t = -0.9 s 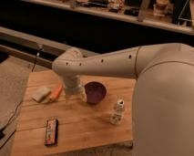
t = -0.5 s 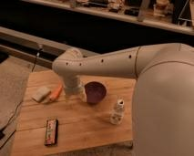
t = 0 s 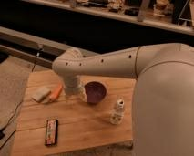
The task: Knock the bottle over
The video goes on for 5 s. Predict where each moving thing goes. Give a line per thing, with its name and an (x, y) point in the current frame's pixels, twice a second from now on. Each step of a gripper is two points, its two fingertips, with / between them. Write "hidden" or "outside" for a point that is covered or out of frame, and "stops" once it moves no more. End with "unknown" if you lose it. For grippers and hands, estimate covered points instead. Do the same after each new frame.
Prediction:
robot's right gripper: (67, 103)/(86, 100) (67, 103)/(86, 100) (67, 103)/(86, 100) (67, 103)/(86, 100) (67, 103)/(86, 100) (67, 103)/(86, 100) (67, 103)/(86, 100) (67, 103)/(86, 100) (66, 105)/(86, 104) (68, 114)/(89, 113) (78, 120)/(100, 120)

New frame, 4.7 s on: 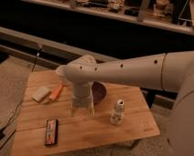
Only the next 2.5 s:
clear plastic bottle: (117, 113) (117, 113) (117, 113) (118, 111) (118, 109) (119, 107)
robot's right gripper: (73, 118)/(94, 117) (81, 121)/(103, 121) (90, 119)/(111, 118) (94, 119)/(115, 117) (100, 122)/(121, 120) (101, 112)/(120, 107)

